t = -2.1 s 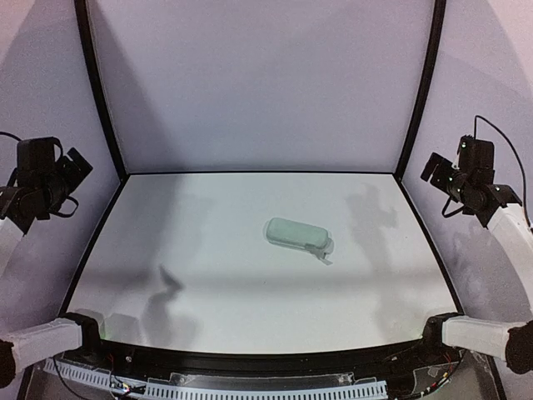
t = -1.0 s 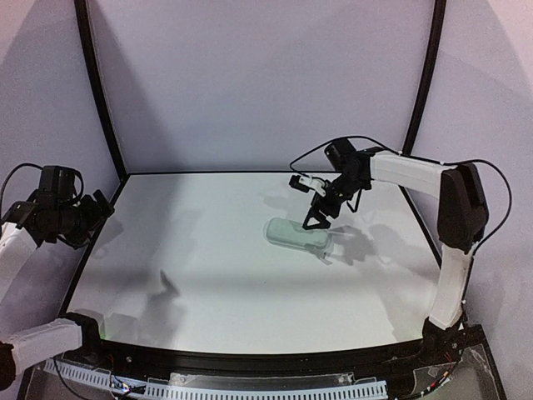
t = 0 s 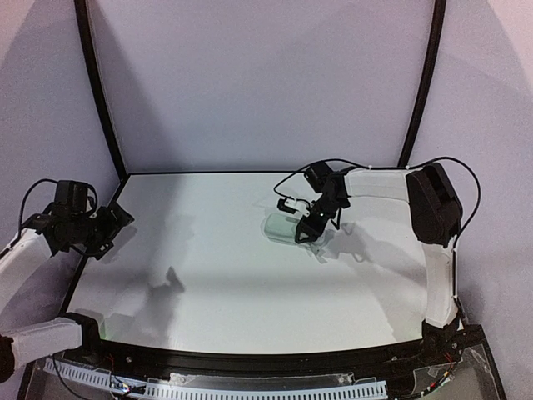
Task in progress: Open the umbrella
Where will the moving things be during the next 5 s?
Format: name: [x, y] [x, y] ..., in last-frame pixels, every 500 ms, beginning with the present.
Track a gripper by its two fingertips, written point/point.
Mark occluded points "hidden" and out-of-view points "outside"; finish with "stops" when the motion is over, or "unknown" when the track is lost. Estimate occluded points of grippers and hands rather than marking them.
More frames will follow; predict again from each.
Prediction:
mint green zippered case: [294, 230] [280, 202] [267, 198] [260, 196] [256, 196] [244, 178] [230, 131] [226, 131] [224, 129] [225, 135] [227, 146]
left gripper: [133, 219]/[113, 202] [190, 194]/[166, 178] [231, 176]/[204, 160] [252, 172]/[226, 159] [257, 178]/[235, 168] [245, 159]/[226, 151] [228, 109]/[212, 111] [225, 109]/[210, 111] [222, 108]/[207, 111] [223, 116]/[208, 118] [225, 127]/[210, 129]
right gripper: [297, 241]/[306, 221] [276, 214]/[294, 198] [260, 208]/[279, 195] [249, 206]/[270, 193] [247, 202]/[267, 189] [261, 179]/[271, 173] [263, 177]/[268, 173] [254, 178]/[255, 171] [251, 175]/[251, 167] [251, 179]/[251, 171] [254, 188]/[255, 180]

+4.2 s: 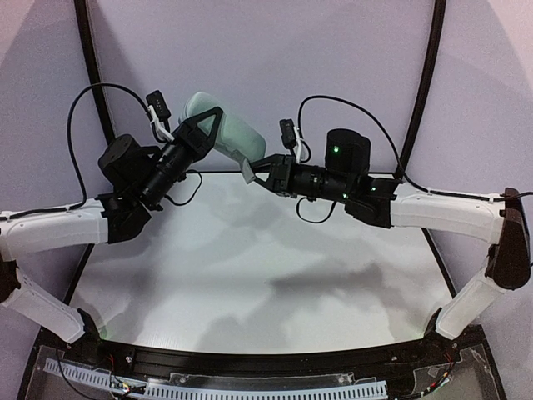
mint green zippered case: [224, 129] [226, 140] [228, 150] [230, 161] [226, 164] [228, 164] [234, 166] [250, 170] [263, 189] [271, 205] [278, 210]
left gripper: [222, 109]/[207, 112] [224, 120]/[208, 122] [226, 131]/[210, 133] [228, 142]/[212, 143] [223, 144]/[208, 146] [227, 143]/[211, 144] [233, 146]/[218, 142] [253, 151]/[238, 146] [270, 171]/[256, 164] [281, 188]/[267, 179] [286, 191]/[272, 182]
right gripper: [249, 173]/[249, 165] [252, 182]/[253, 174] [256, 192]/[256, 184] [259, 201]/[260, 193] [258, 202]/[259, 197] [263, 201]/[265, 198] [270, 199]/[271, 196] [281, 193]/[282, 190] [283, 185]/[284, 182] [283, 172]/[284, 170] [288, 172]/[289, 170]

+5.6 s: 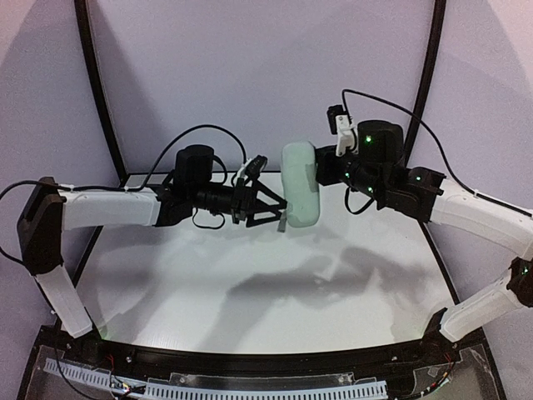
mint green zippered case: [300, 184] [303, 172] [314, 168] [301, 174] [293, 177] [289, 178] [289, 183] [278, 204] [273, 211] [270, 208] [268, 205]
left gripper: [282, 217]/[287, 204] [276, 208]/[274, 201] [279, 202]/[271, 196] [298, 196]/[282, 185] [307, 190]/[287, 176] [304, 181]/[284, 171] [298, 184]/[281, 176] [286, 207]/[269, 196] [280, 214]/[262, 203] [277, 211]/[258, 199] [275, 207]/[255, 196]
right gripper: [311, 163]/[308, 153] [318, 148]/[317, 142] [321, 140]/[324, 136] [307, 146]/[310, 143] [297, 150]/[301, 146] [296, 151]/[299, 148] [299, 157]/[303, 154] [302, 175]/[304, 172] [299, 190]/[301, 187] [290, 206]/[292, 202] [280, 222]/[283, 217]

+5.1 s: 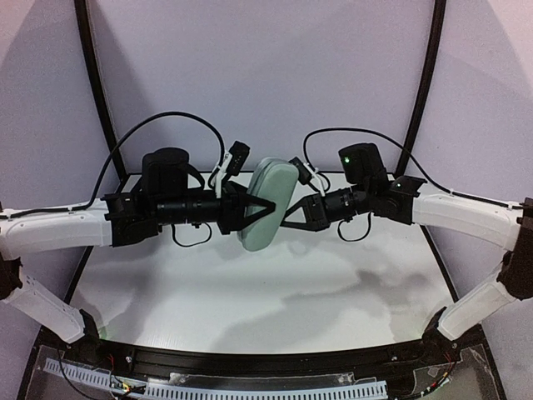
mint green zippered case: [267, 204] [235, 183] [200, 250] [219, 269] [233, 271] [239, 272] stops
left gripper: [275, 207]/[254, 196] [246, 180]/[223, 176] [205, 261]/[194, 255] [229, 278]/[212, 272] [249, 273]/[217, 268] [263, 258]/[215, 252] [262, 263]/[218, 258] [253, 267]/[225, 263] [249, 267]/[224, 263] stops
right gripper: [279, 224]/[281, 219] [325, 209]/[331, 204] [350, 223]/[358, 213] [351, 230]/[360, 220] [352, 234]/[360, 225] [348, 238]/[356, 229] [316, 247]/[325, 237] [305, 250]/[315, 238] [293, 248]/[303, 237] [258, 251]/[266, 240] [254, 264]/[257, 257]

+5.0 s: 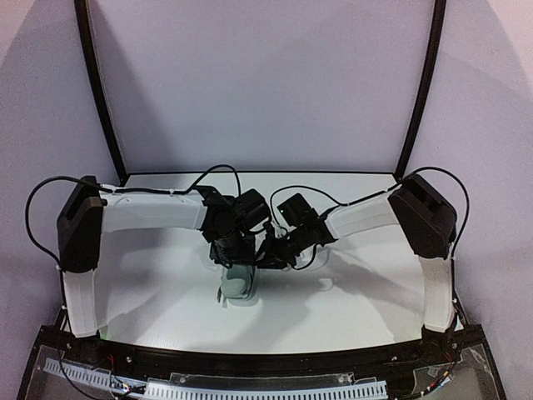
mint green folding umbrella: hidden [241, 269] [241, 269] [241, 269] [241, 269] [241, 269] [241, 269] [241, 269] [243, 268] [244, 234] [247, 223]
left gripper: [247, 266]/[226, 263] [236, 261]/[225, 255] [229, 259]/[218, 248] [221, 256]/[210, 240] [213, 254]/[202, 233] [197, 250]/[184, 229] [180, 246]/[166, 226] [167, 242]/[152, 223] [164, 240]/[147, 223] [188, 226]/[161, 212] [215, 223]/[189, 209]
right gripper: [254, 264]/[257, 257] [252, 267]/[255, 262] [252, 259]/[256, 251] [252, 250]/[257, 239] [252, 242]/[258, 228] [243, 251]/[257, 240] [235, 259]/[256, 252] [228, 266]/[255, 262] [233, 261]/[254, 255] [233, 225]/[251, 214] [236, 212]/[253, 202]

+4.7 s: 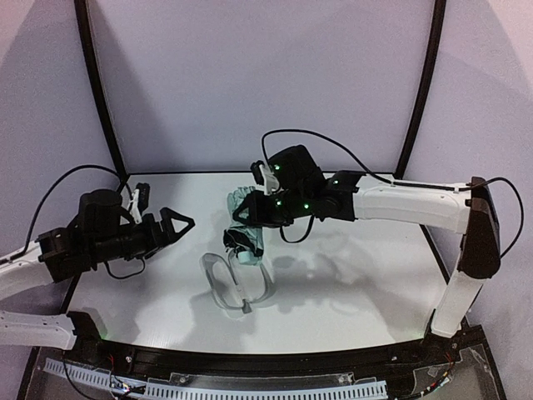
mint green folding umbrella: [244, 226] [249, 222] [253, 218] [258, 217] [263, 220] [245, 219] [241, 217] [237, 214] [234, 212] [231, 214] [227, 218]
left gripper: [194, 223]/[165, 209] [225, 224]/[201, 210] [256, 225]/[236, 210] [272, 228]/[255, 214] [274, 234]/[258, 223] [255, 236]/[240, 224] [250, 234]/[234, 222] [246, 232]/[228, 219] [243, 231]/[225, 218] [241, 232]/[223, 219] [237, 236]/[219, 224]
right gripper: [233, 217]/[250, 205] [238, 210]/[254, 200] [242, 204]/[259, 195] [247, 203]/[263, 195] [252, 206]/[267, 199] [283, 204]/[288, 196] [266, 204]/[274, 196] [244, 205]/[256, 197] [235, 205]/[246, 199] [236, 207]/[242, 203] [234, 212]/[238, 209]

